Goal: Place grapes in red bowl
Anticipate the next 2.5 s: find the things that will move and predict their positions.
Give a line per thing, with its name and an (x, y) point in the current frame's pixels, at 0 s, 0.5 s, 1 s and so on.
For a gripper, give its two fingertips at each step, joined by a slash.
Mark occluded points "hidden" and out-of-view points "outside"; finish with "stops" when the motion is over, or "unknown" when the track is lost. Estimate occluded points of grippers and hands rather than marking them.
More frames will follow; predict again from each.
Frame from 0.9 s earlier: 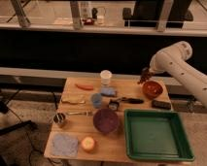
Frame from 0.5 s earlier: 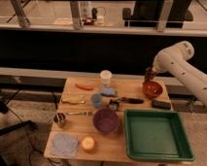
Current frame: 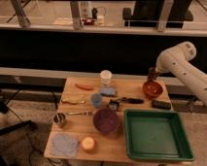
bunch of dark red grapes: (153, 75) (155, 75) (155, 77) (154, 79) (153, 84) (152, 88)
robot's right gripper: (157, 66)/(157, 65) (160, 67)/(160, 65) (159, 70)/(160, 64) (158, 76)/(158, 61) (157, 74)/(157, 70) (157, 78)/(157, 74)

